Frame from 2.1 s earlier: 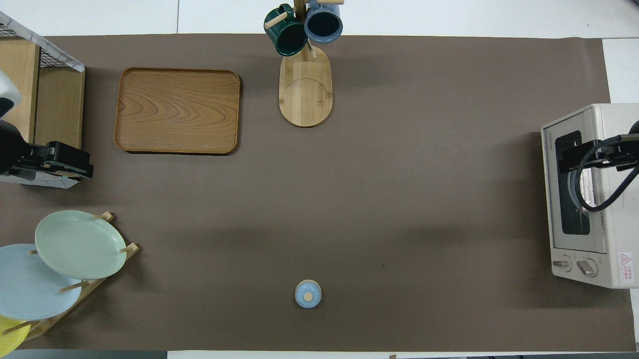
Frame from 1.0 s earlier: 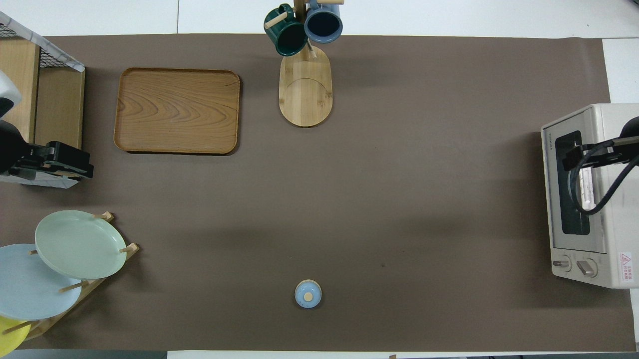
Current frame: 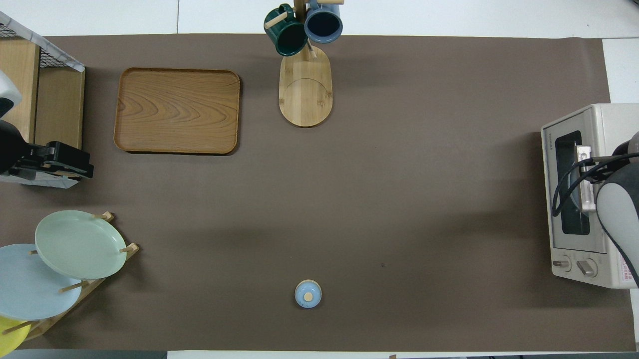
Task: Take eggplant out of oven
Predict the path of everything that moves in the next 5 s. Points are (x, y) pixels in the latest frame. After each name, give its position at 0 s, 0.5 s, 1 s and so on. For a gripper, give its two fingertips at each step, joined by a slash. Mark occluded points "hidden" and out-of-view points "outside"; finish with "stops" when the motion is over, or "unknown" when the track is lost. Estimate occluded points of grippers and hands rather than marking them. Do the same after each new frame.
toaster oven door: (574, 182) (574, 182) (564, 182) (534, 185) (517, 187) stops
light blue plate: hidden hidden hidden hidden hidden hidden hidden hidden (555, 183) (534, 181) hidden
robot's right gripper: (596, 177)/(596, 177) (591, 181)/(591, 181) (572, 180)/(571, 180) (506, 168)/(505, 168) (480, 163)/(480, 163) (483, 164)/(480, 164) (513, 176)/(502, 176) (521, 183)/(509, 183) (521, 182)/(507, 182) (506, 183)/(504, 183) (413, 188)/(412, 188)

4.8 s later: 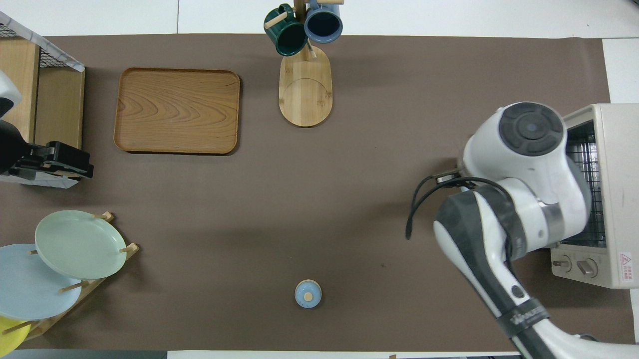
light blue plate: hidden (408, 182) (329, 190) (309, 203) stops
robot's left gripper: (86, 170)/(31, 172) (86, 170)/(31, 172) (86, 170)/(31, 172) (86, 170)/(31, 172) (86, 170)/(31, 172) (86, 170)/(31, 172) (93, 170)/(38, 173) (193, 173)/(144, 188) (293, 178)/(258, 199) (314, 188)/(284, 209) (315, 194)/(291, 213)
robot's right gripper: (456, 181)/(455, 181) (360, 193)/(359, 194) (293, 195)/(292, 195) (274, 206)/(273, 206) (286, 194)/(273, 194) (378, 161)/(377, 161) (437, 174)/(437, 174) (461, 185)/(460, 185) (472, 190)/(472, 190) (478, 189)/(477, 189) (480, 189)/(479, 189)

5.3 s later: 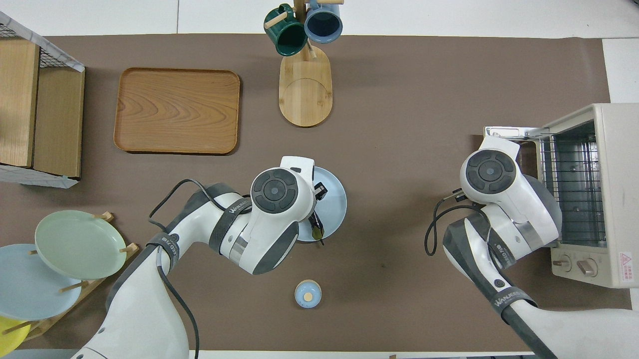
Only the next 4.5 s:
toaster oven door: (519, 186) (538, 185) (568, 182) (572, 182) stops
dark purple eggplant: (303, 207) (281, 193) (191, 143) (175, 123) (182, 118) stops
robot's left gripper: (312, 199)/(297, 211) (292, 188)/(283, 194) (200, 140)/(189, 142) (186, 118)/(176, 119) (191, 115)/(176, 116) (167, 102)/(129, 107) (108, 124)/(59, 129) (102, 168)/(50, 172) (97, 172)/(43, 176) (96, 173)/(43, 177)
robot's right gripper: (483, 186)/(483, 186) (516, 175)/(516, 175) (576, 172)/(575, 172) (578, 184)/(577, 184) (575, 180)/(568, 182) (587, 177)/(549, 183) (586, 165)/(536, 171) (594, 166)/(543, 171) (607, 162)/(555, 166) (610, 162)/(558, 166)

